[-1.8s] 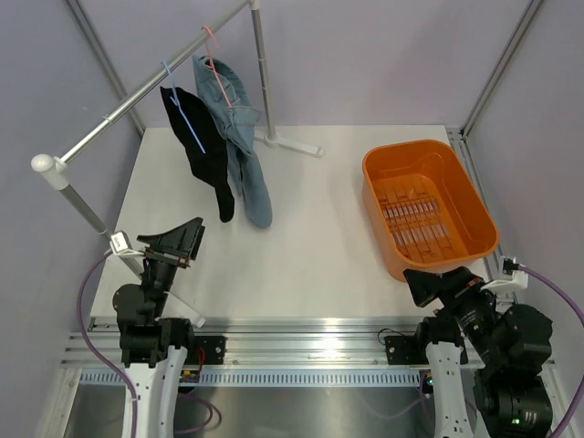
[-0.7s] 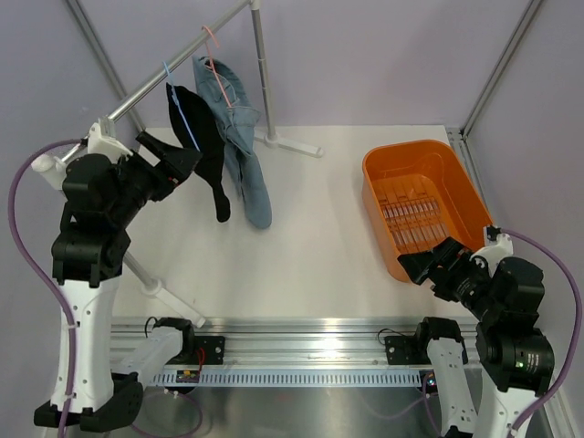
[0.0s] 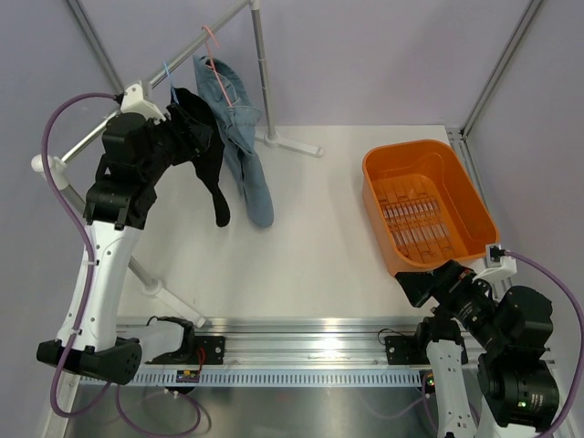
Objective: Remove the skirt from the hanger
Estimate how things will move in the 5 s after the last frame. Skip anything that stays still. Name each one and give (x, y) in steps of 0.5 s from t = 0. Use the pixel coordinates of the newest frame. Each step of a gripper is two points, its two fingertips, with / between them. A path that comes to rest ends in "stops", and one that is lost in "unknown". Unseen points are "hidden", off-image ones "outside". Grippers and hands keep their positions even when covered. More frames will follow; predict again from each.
black skirt: (203, 150) (213, 158) (205, 139) (213, 151) (213, 186) (233, 248) (241, 276) (240, 281) (238, 286) (242, 291) (248, 289)
blue wire hanger: (183, 113) (187, 115) (196, 105) (202, 99) (201, 131) (234, 199) (251, 230) (253, 233) (254, 237) (255, 239) (266, 241)
blue denim skirt: (237, 139) (237, 139) (240, 139) (244, 142) (234, 138) (239, 137) (232, 136) (223, 134) stops
robot's left gripper: (188, 137)/(209, 128) (197, 125)/(212, 120) (208, 123)/(208, 123) (204, 111)/(204, 111) (200, 146)/(201, 146) (235, 226)/(236, 226) (243, 240)/(243, 240) (245, 242)/(245, 242) (245, 249)/(245, 249) stops
robot's right gripper: (399, 273)/(425, 279) (401, 276)/(427, 281) (403, 278)/(430, 283) (403, 279)/(430, 285) (402, 278)/(429, 284) (391, 237)/(408, 247) (352, 221)/(371, 225) (287, 225)/(313, 216) (256, 225)/(282, 212) (248, 223)/(269, 213) (261, 222)/(263, 221)

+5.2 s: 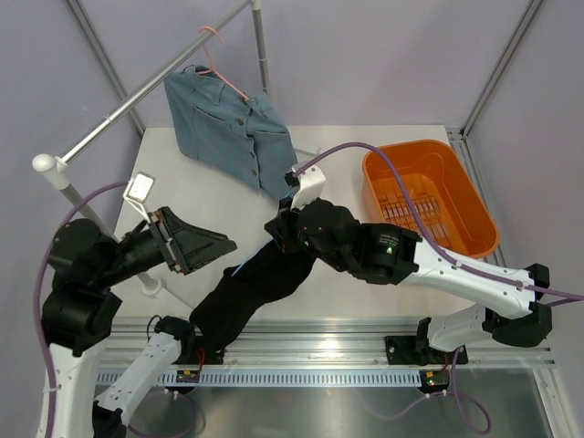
black skirt: (250, 287) (279, 267) (285, 267) (283, 262) (279, 267) (282, 266) (277, 262) (281, 264) (308, 288) stops
blue wire hanger: (271, 242) (298, 230) (303, 228) (307, 225) (307, 225) (313, 227) (316, 209) (305, 223) (312, 248) (296, 255) (286, 254)
robot's left gripper: (229, 238)/(236, 242) (208, 259)/(226, 268) (213, 259)/(230, 270) (224, 260)/(233, 270) (230, 267)/(231, 267) (230, 268)/(230, 268) (212, 265)/(212, 265) (232, 256)/(233, 256) (221, 244)/(235, 255) (227, 244)/(241, 256) (228, 251)/(241, 263)
robot's right gripper: (270, 223)/(273, 222) (303, 199)/(307, 199) (308, 203)/(312, 202) (309, 201)/(313, 201) (308, 201)/(312, 201) (322, 203)/(326, 203) (358, 190)/(361, 191) (341, 193)/(344, 194) (336, 212)/(339, 212) (305, 214)/(309, 214) (292, 215)/(296, 215)

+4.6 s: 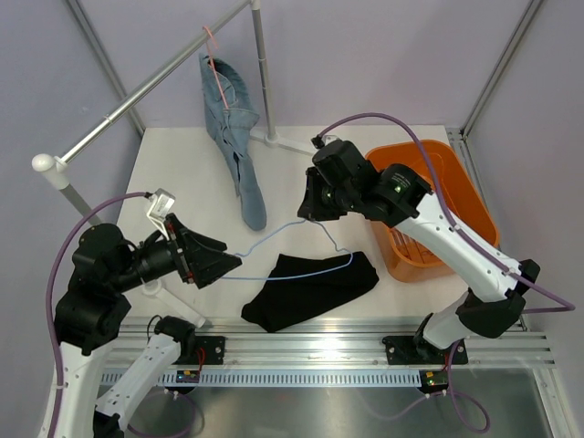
blue wire hanger: (293, 255) (284, 253) (275, 252) (262, 242) (211, 205) (143, 188) (143, 181) (143, 175) (150, 174) (159, 173) (159, 152)
robot's left gripper: (227, 245)/(241, 258) (228, 253)/(240, 265) (230, 262)/(230, 262) (214, 260)/(214, 260) (156, 241)/(156, 241) (110, 239)/(110, 239) (111, 221)/(111, 221) (115, 223)/(116, 223) (115, 236)/(152, 226) (127, 241)/(161, 236) (133, 245)/(165, 242)
robot's right gripper: (302, 213)/(306, 213) (293, 215)/(297, 215) (291, 216)/(297, 215) (317, 211)/(354, 212) (382, 211)/(414, 218) (373, 218)/(404, 224) (343, 233)/(378, 236) (326, 243)/(361, 244) (310, 276)/(343, 277) (297, 287)/(327, 287) (303, 288)/(303, 288)

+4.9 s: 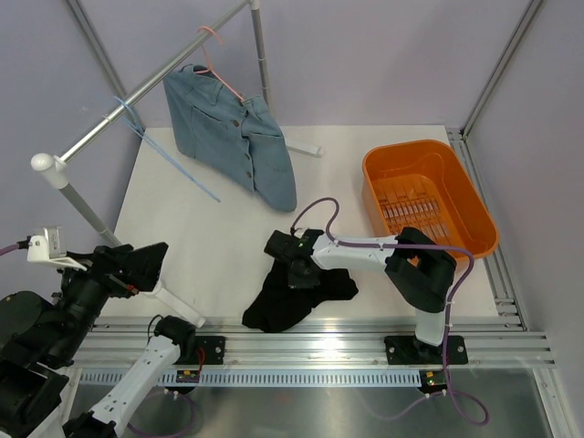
black skirt: (296, 294) (342, 262) (388, 230) (423, 219) (424, 221) stops
blue wire hanger: (159, 151) (157, 157) (155, 162) (159, 167) (161, 163) (164, 159) (155, 172) (149, 171) (149, 168) (152, 167) (149, 163)
blue denim skirt: (230, 136) (230, 136) (231, 136) (231, 136) (230, 136) (229, 135) (228, 134) (232, 134) (217, 148) (211, 166) (226, 179)
pink wire hanger: (218, 76) (218, 76) (218, 76) (218, 76) (218, 75) (217, 75) (217, 75) (216, 75) (189, 89) (176, 111) (188, 132)
robot's left gripper: (132, 244)/(165, 242) (135, 245)/(167, 244) (152, 248)/(183, 248) (159, 250)/(189, 250) (175, 256)/(202, 259) (185, 270)/(210, 275) (187, 272)/(213, 277) (188, 274)/(213, 278) (188, 276)/(213, 281) (185, 280)/(210, 285) (185, 283)/(209, 291)
robot's right gripper: (302, 288)/(303, 288) (315, 211)/(316, 211) (417, 179)/(418, 179) (403, 194)/(437, 203) (336, 141)/(367, 139) (286, 137)/(312, 122) (271, 127)/(283, 116) (265, 132)/(266, 130) (247, 133)/(248, 131) (228, 128)/(229, 126) (233, 146)/(234, 145)

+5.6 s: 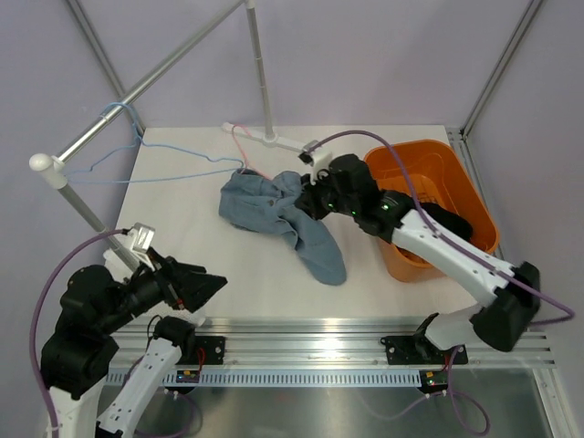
blue denim skirt: (285, 219) (330, 252) (326, 277) (318, 289) (320, 295) (314, 294) (304, 288) (295, 273) (291, 264) (294, 246) (293, 243)
pink wire hanger: (255, 172) (313, 197) (302, 229) (301, 235) (305, 240) (300, 240) (294, 234) (291, 217) (290, 210) (293, 192) (294, 191)
robot's left gripper: (206, 269)/(226, 277) (228, 247)/(245, 250) (276, 219)/(297, 228) (283, 210)/(307, 219) (292, 213)/(307, 218) (309, 217)/(309, 217) (287, 206)/(288, 206) (285, 188)/(286, 188) (285, 179)/(285, 179) (290, 162)/(291, 162) (290, 164)/(290, 164)
robot's right gripper: (297, 203)/(299, 202) (353, 242)/(355, 242) (351, 272)/(352, 272) (359, 284)/(360, 284) (365, 291)/(366, 290) (364, 290)/(375, 281) (360, 284)/(375, 277) (350, 257)/(371, 252) (346, 242)/(372, 230) (339, 265)/(354, 252) (337, 277)/(346, 265)

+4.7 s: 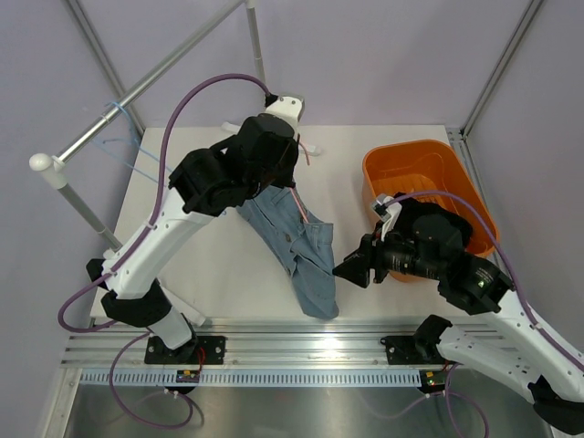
blue denim skirt: (291, 243) (295, 244) (299, 239) (295, 239) (311, 247) (334, 262) (338, 296) (326, 311) (318, 290) (337, 217) (409, 164)
pink wire hanger: (292, 192) (296, 190) (298, 187) (296, 186) (296, 188) (314, 184) (300, 193) (294, 203) (296, 208) (244, 230) (243, 261)
robot's left gripper: (289, 164)/(290, 164) (293, 163)/(293, 163) (295, 158)/(295, 158) (292, 158)/(292, 158) (285, 162)/(286, 162) (291, 167)/(292, 167) (270, 164)/(270, 164) (270, 171)/(270, 171) (272, 163)/(273, 163) (177, 212)/(177, 213) (212, 243)/(212, 243)
robot's right gripper: (334, 270)/(344, 260) (334, 278)/(342, 267) (325, 285)/(332, 278) (333, 282)/(333, 282) (364, 280)/(364, 280) (393, 284)/(393, 284) (420, 288)/(420, 288) (383, 278)/(383, 278) (335, 267)/(335, 267) (350, 183)/(350, 183) (446, 67)/(446, 67)

